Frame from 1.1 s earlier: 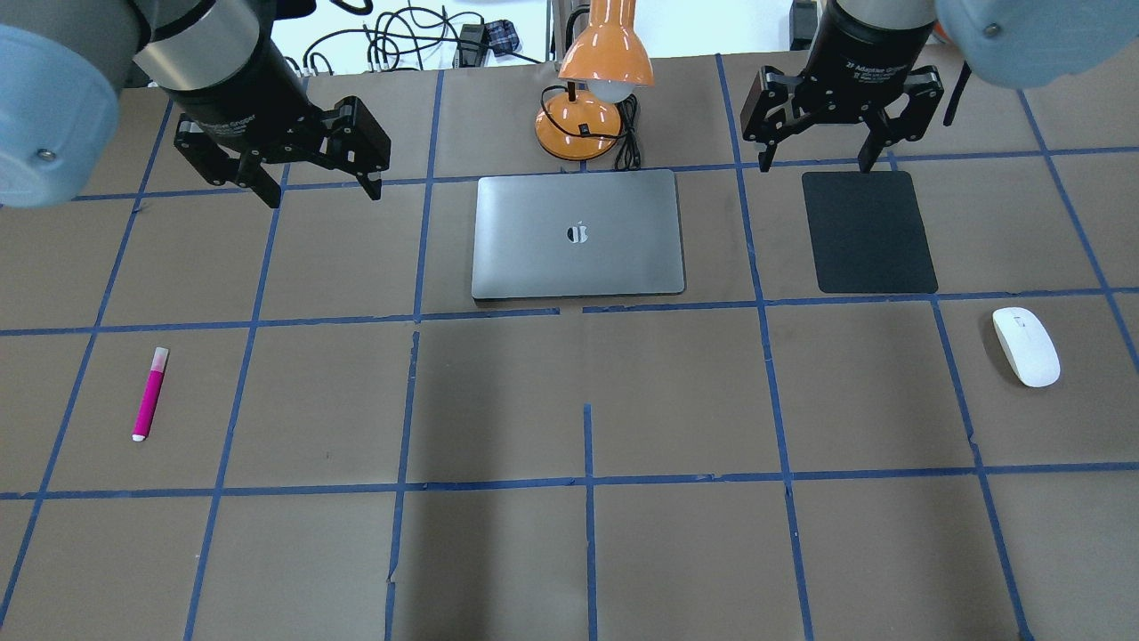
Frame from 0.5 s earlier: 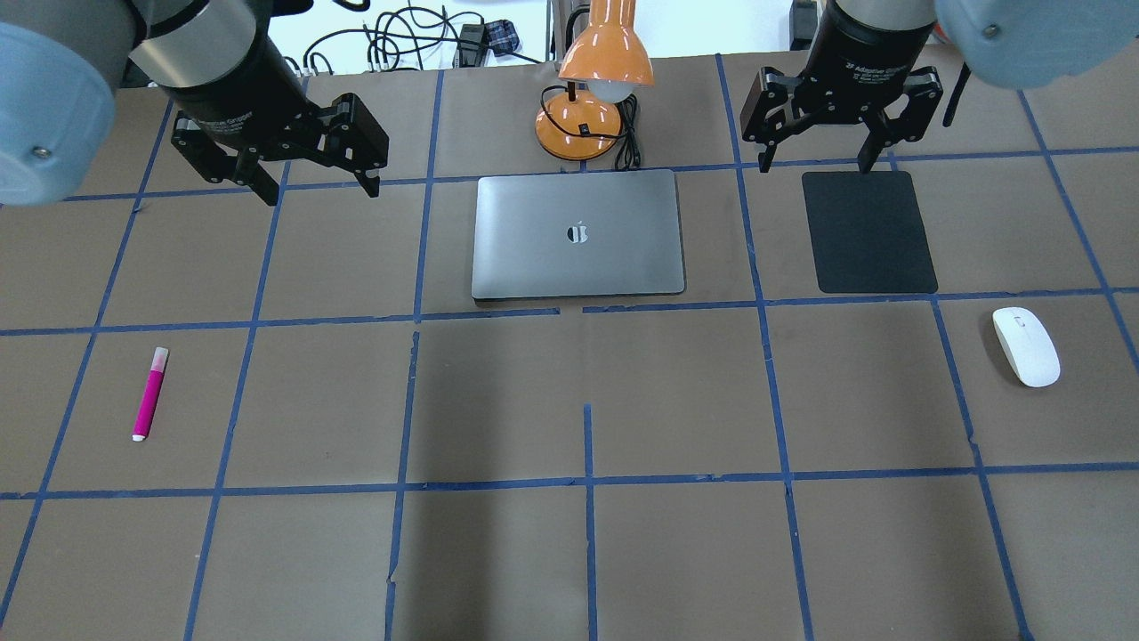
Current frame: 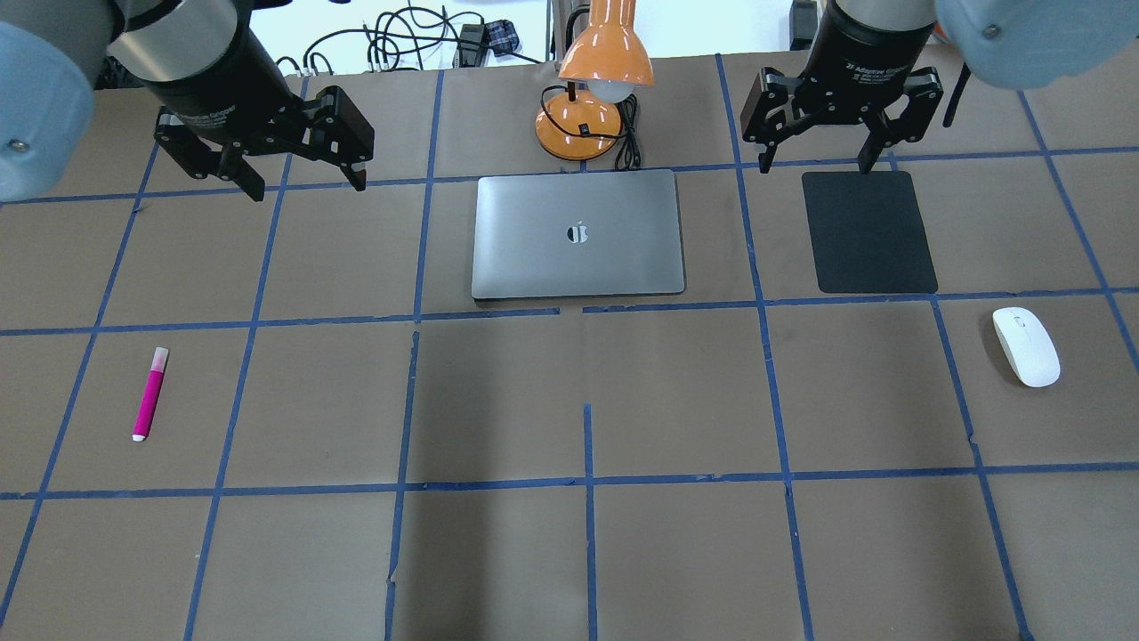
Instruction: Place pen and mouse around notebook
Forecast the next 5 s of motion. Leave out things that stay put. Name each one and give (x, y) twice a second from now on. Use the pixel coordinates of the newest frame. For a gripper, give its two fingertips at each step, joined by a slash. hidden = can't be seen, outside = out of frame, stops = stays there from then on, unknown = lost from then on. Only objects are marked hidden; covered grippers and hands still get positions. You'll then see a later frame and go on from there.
pink marker pen: (150, 394) (150, 394) (150, 394) (150, 394) (150, 394) (150, 394) (155, 391) (180, 383) (311, 383) (442, 383) (557, 383)
white computer mouse: (1025, 345) (1025, 345) (1025, 345) (1025, 345) (1025, 345) (1025, 345) (1025, 345) (1025, 342) (1024, 316) (1023, 291) (1010, 264)
robot's left gripper: (266, 193)/(358, 183) (191, 205)/(284, 195) (105, 288)/(179, 291) (105, 362)/(166, 371) (123, 386)/(180, 392) (138, 393)/(181, 395) (155, 391)/(165, 392) (168, 378)/(180, 376) (281, 337)/(292, 330) (446, 348)/(454, 338) (558, 390)/(561, 378)
robot's right gripper: (766, 167)/(858, 169) (766, 168)/(857, 169) (768, 170)/(859, 171) (836, 190)/(921, 192) (935, 256)/(1008, 247) (970, 316)/(1035, 304) (1001, 341)/(1066, 331) (1002, 349)/(1066, 339) (1002, 350)/(1064, 341) (1018, 335)/(1061, 328) (993, 256)/(1037, 249)

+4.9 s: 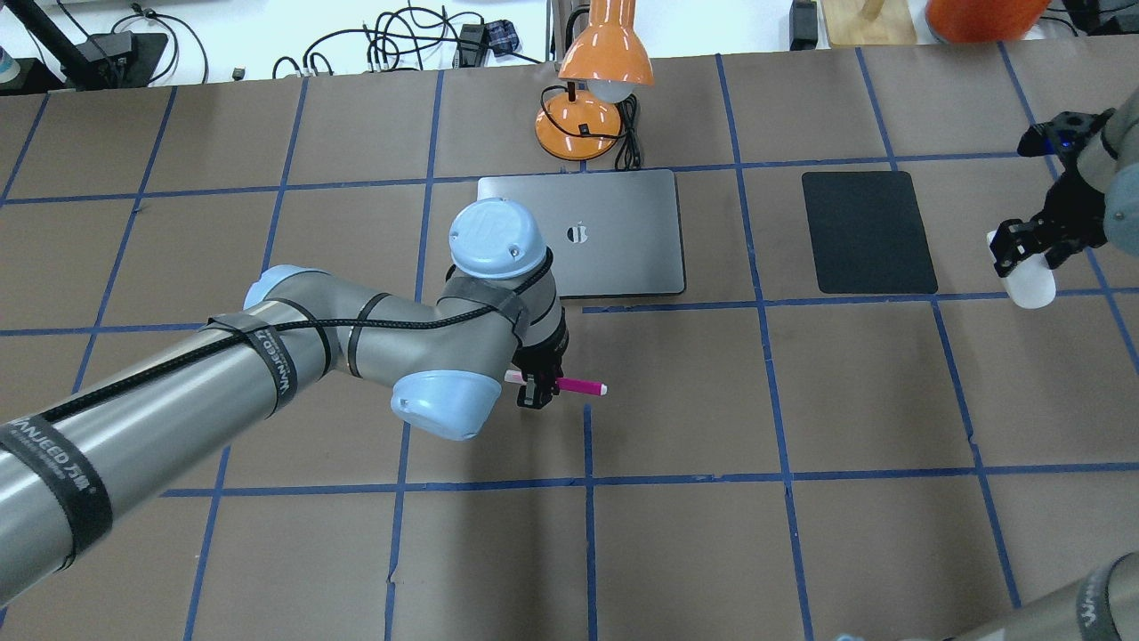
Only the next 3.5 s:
pink marker pen: (555, 383) (568, 387) (580, 390) stops
white computer mouse: (1022, 269) (938, 233) (861, 200) (851, 210) stops
robot's left gripper: (551, 389)/(554, 377) (582, 380)/(583, 369) (571, 395)/(574, 370) (507, 367)/(540, 314) (353, 283)/(437, 249) (268, 272)/(356, 260) (260, 252)/(352, 246) (259, 250)/(351, 245)
robot's right gripper: (1002, 270)/(1047, 263) (895, 189)/(937, 184) (841, 199)/(880, 197) (832, 200)/(889, 196) (791, 157)/(860, 149) (731, 158)/(819, 151) (756, 166)/(849, 164) (762, 194)/(853, 192)

